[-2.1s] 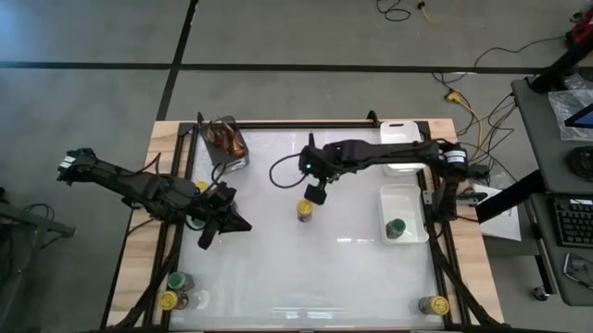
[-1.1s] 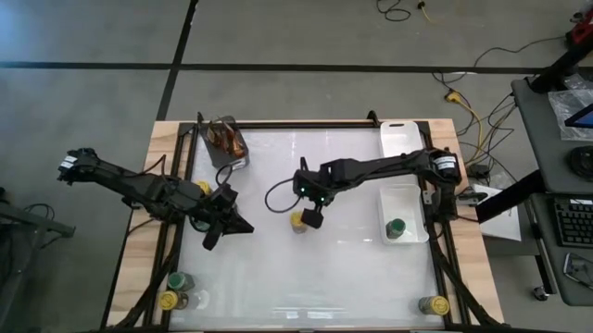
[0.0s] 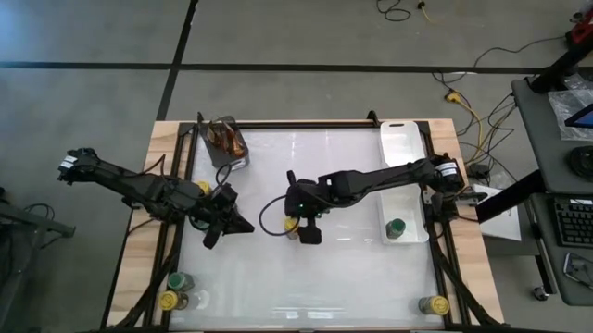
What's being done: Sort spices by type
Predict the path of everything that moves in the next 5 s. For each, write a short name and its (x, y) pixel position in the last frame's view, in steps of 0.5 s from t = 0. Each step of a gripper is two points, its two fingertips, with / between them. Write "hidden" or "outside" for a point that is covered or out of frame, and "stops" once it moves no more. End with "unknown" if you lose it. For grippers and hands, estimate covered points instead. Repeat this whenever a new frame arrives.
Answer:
yellow-lidded spice jar: (292, 228) (291, 228) (292, 228) hidden hidden hidden hidden (394, 155) stops
robot's left gripper: (254, 231)/(254, 231) (256, 225)/(256, 225) (256, 226)/(256, 226) (255, 230)/(255, 230) (253, 232)/(253, 232) (260, 229)/(260, 229) (266, 229)/(266, 229) stops
robot's right gripper: (296, 231)/(294, 209) (294, 234)/(292, 213) (292, 234)/(291, 215) (289, 229)/(288, 216) (318, 201)/(317, 187) (375, 176)/(376, 162) (403, 163)/(404, 150) (394, 159)/(397, 148) (392, 156)/(396, 146) (391, 161)/(395, 152) (391, 162)/(396, 151)

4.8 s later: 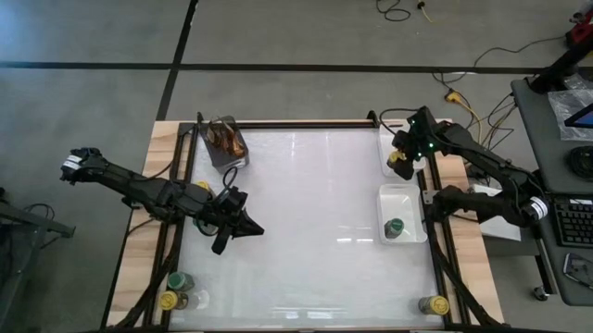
robot's left gripper: (264, 233)/(264, 233) (264, 233)/(264, 233) (264, 233)/(264, 233) (269, 221)/(269, 221) (264, 225)/(264, 225) (256, 238)/(256, 238) stops
robot's right gripper: (391, 163)/(396, 151) (390, 161)/(396, 149) (388, 151)/(396, 135) (367, 166)/(371, 146) (370, 226)/(376, 203) (395, 287)/(409, 268) (429, 314)/(448, 297) (432, 316)/(447, 296) (437, 319)/(448, 298) (437, 319)/(445, 301) (433, 322)/(437, 308)

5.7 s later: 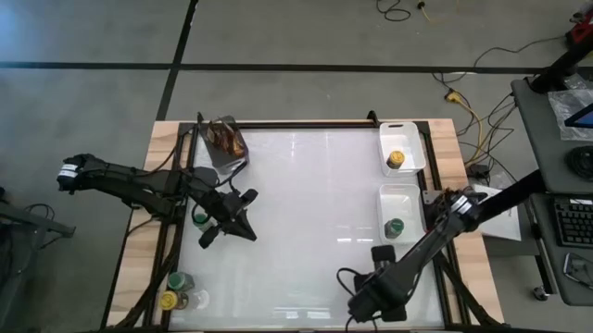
robot's right gripper: (392, 291)/(389, 276) (401, 282)/(397, 266) (412, 275)/(407, 260) (414, 272)/(409, 256) (412, 275)/(406, 253) (407, 276)/(420, 255) (403, 262)/(426, 257) (401, 265)/(424, 262) (399, 266)/(421, 264) (402, 265)/(415, 263) (385, 247)/(397, 242)

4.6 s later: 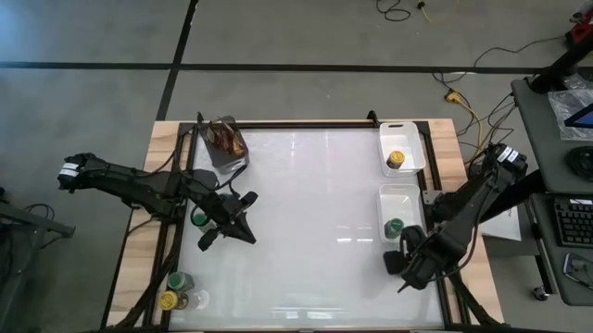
robot's left gripper: (255, 243)/(255, 243) (255, 243)/(255, 243) (255, 242)/(255, 242) (266, 222)/(266, 222) (267, 222)/(267, 222) (270, 226)/(270, 226) stops
robot's right gripper: (401, 267)/(414, 265) (385, 229)/(397, 224) (384, 172)/(393, 162) (412, 146)/(415, 133) (417, 155)/(417, 143) (414, 161)/(413, 149) (411, 164)/(409, 152) stops

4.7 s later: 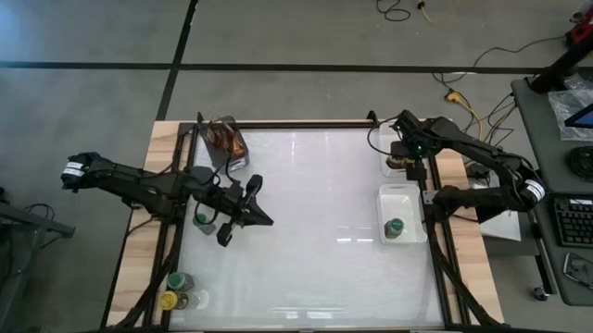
robot's left gripper: (273, 224)/(273, 224) (273, 224)/(273, 224) (273, 224)/(273, 224) (272, 229)/(272, 229) (280, 230)/(280, 230) (290, 240)/(290, 240) (271, 240)/(271, 240) (242, 218)/(242, 218) (212, 200)/(212, 200) (193, 183)/(202, 188) (190, 184)/(207, 191)
robot's right gripper: (408, 165)/(408, 151) (407, 168)/(406, 151) (405, 168)/(405, 152) (405, 168)/(405, 150) (399, 156)/(400, 139) (377, 154)/(381, 138) (357, 162)/(363, 145) (331, 161)/(337, 145) (317, 153)/(322, 136) stops

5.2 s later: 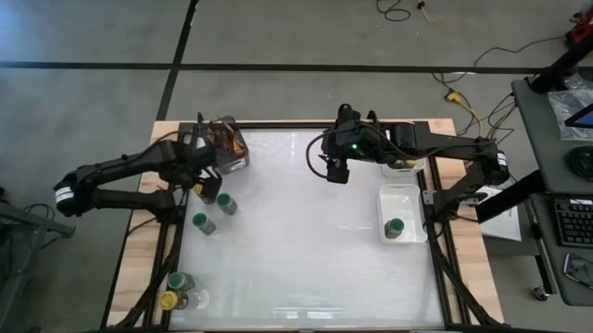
yellow-lidded spice jar: (205, 191) (207, 189) (208, 186) (245, 177) (277, 173) (292, 188) (295, 194) stops
robot's left gripper: (190, 185)/(207, 191) (195, 187)/(211, 193) (202, 181)/(213, 186) (236, 157)/(245, 165) (274, 166)/(279, 178) (288, 178)/(290, 190) (290, 183)/(292, 196) (294, 183)/(296, 196) (295, 181)/(298, 197) (289, 172)/(292, 189) (267, 170)/(271, 187)
robot's right gripper: (320, 155)/(324, 134) (320, 154)/(324, 135) (322, 153)/(325, 133) (326, 148)/(330, 129) (343, 145)/(348, 125) (360, 151)/(367, 129) (359, 150)/(367, 130) (358, 151)/(368, 129) (358, 151)/(368, 129) (342, 171)/(348, 148) (308, 191)/(313, 169)

